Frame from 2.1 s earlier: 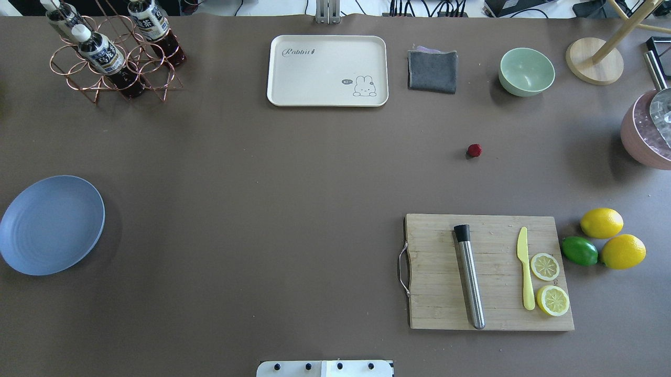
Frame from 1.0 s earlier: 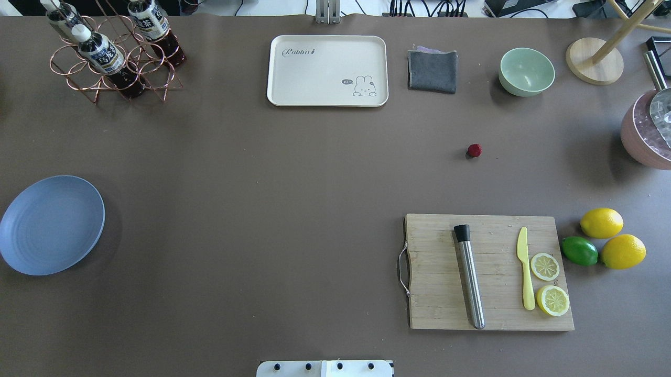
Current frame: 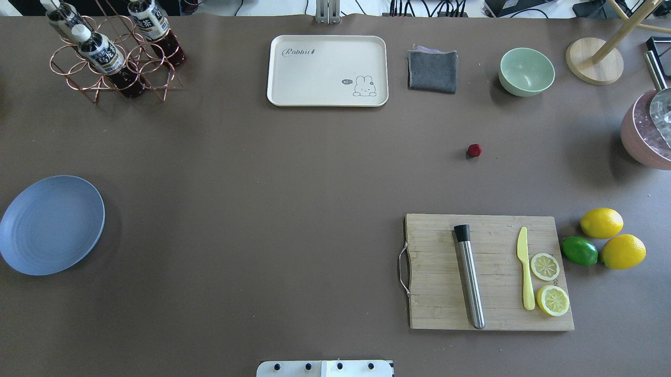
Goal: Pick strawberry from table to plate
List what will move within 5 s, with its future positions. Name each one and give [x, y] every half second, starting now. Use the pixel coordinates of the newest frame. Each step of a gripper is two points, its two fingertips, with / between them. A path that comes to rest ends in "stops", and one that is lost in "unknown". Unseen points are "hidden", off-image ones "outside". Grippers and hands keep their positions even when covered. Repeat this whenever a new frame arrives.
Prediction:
blue round plate: [51, 225] [51, 225] [51, 225] [51, 225] [51, 225] [53, 227] [59, 235] [105, 209] [164, 172] [214, 171] [295, 179]
robot's left gripper: outside outside outside outside outside/[12, 203] [7, 207]/[30, 217] [26, 219]/[27, 220] [33, 186]/[34, 186] [114, 155]/[115, 155] [212, 171]/[214, 171] [266, 173]/[268, 173]

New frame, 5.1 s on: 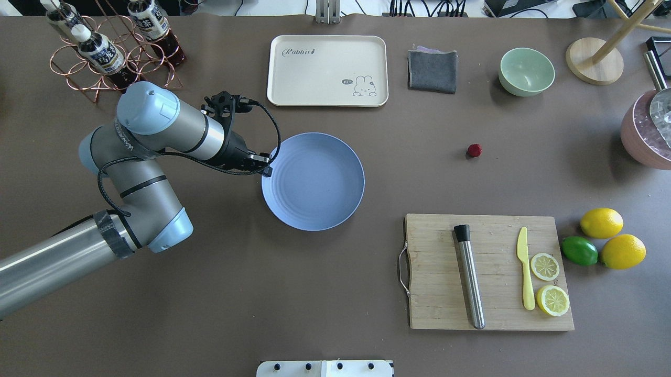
red strawberry: [474, 151] [474, 151] [474, 151] [474, 151] [474, 151] [474, 151] [474, 151] [471, 150] [456, 146] [418, 137] [346, 170]
robot's left gripper: [271, 173]/[273, 173] [283, 176]/[286, 177] [239, 151]/[271, 153] [124, 101]/[165, 108] outside/[11, 105] outside outside stops
robot's right gripper: outside outside [612, 124]/[651, 119] [533, 130]/[573, 129] [489, 136]/[528, 137] [464, 136]/[500, 136] [457, 145]/[490, 145] [458, 149]/[484, 149] [450, 143]/[463, 144] [387, 138]/[400, 142] [339, 167]/[351, 173]

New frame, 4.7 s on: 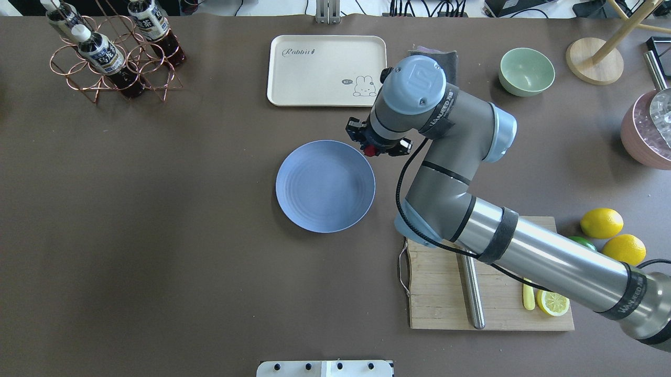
red strawberry: [369, 150] [338, 177] hidden [327, 187] stops
robot's right gripper: [363, 148]/[376, 153] [331, 175]/[344, 181] [322, 184]/[334, 190] [318, 178]/[340, 186] [329, 146]/[366, 157] [424, 103]/[467, 108] [576, 99]/[621, 92] outside outside outside outside

